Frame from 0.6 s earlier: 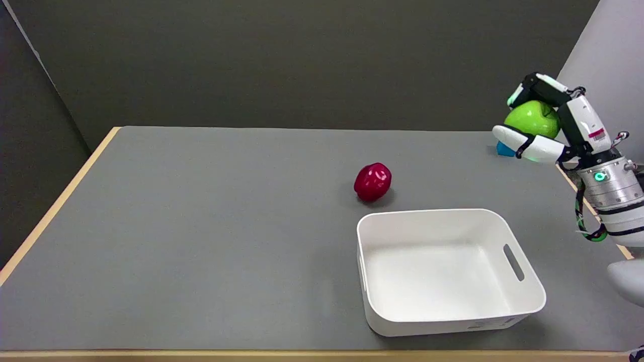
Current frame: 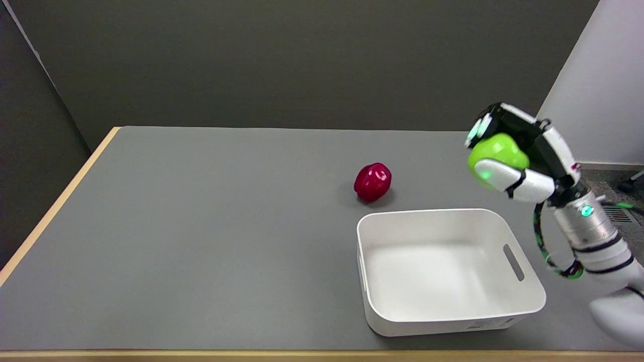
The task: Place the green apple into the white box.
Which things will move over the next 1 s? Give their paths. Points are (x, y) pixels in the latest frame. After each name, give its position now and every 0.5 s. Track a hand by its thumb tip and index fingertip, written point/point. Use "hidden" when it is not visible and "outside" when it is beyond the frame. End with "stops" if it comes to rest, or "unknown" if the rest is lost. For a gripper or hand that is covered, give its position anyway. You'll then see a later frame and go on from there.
green apple: (498, 161) (484, 201) (469, 279)
five-fingered robot hand: (478, 167)/(469, 144) (470, 205)/(452, 185) (499, 219)/(478, 145)

